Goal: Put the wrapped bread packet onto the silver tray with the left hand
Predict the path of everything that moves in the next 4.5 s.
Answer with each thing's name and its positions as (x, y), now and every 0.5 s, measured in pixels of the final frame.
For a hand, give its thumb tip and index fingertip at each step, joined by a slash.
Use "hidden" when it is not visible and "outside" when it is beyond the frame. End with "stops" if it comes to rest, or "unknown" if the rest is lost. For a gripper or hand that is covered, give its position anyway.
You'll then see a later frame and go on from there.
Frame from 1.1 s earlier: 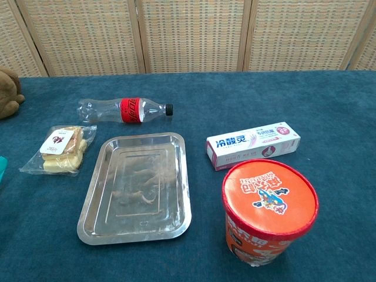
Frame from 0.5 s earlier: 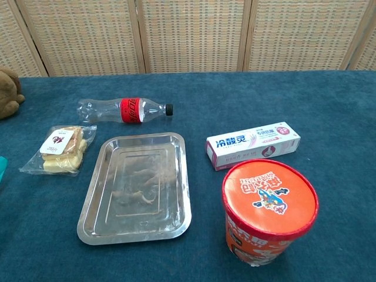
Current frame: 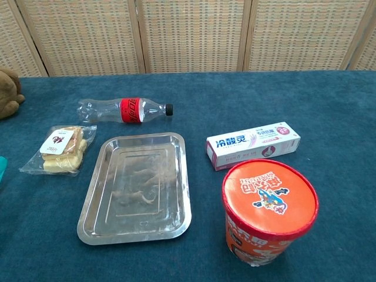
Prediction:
wrapped bread packet: (61, 150) (61, 150) (61, 150) (61, 151) (66, 148) (77, 139) (111, 137) (129, 155) (128, 167) (128, 167)
left robot hand: outside (6, 151)/(35, 101) (21, 160)/(48, 111) (40, 170)/(64, 123) (52, 164)/(73, 126) (62, 154)/(83, 117) (94, 152)/(117, 114) (109, 164)/(139, 115) outside outside

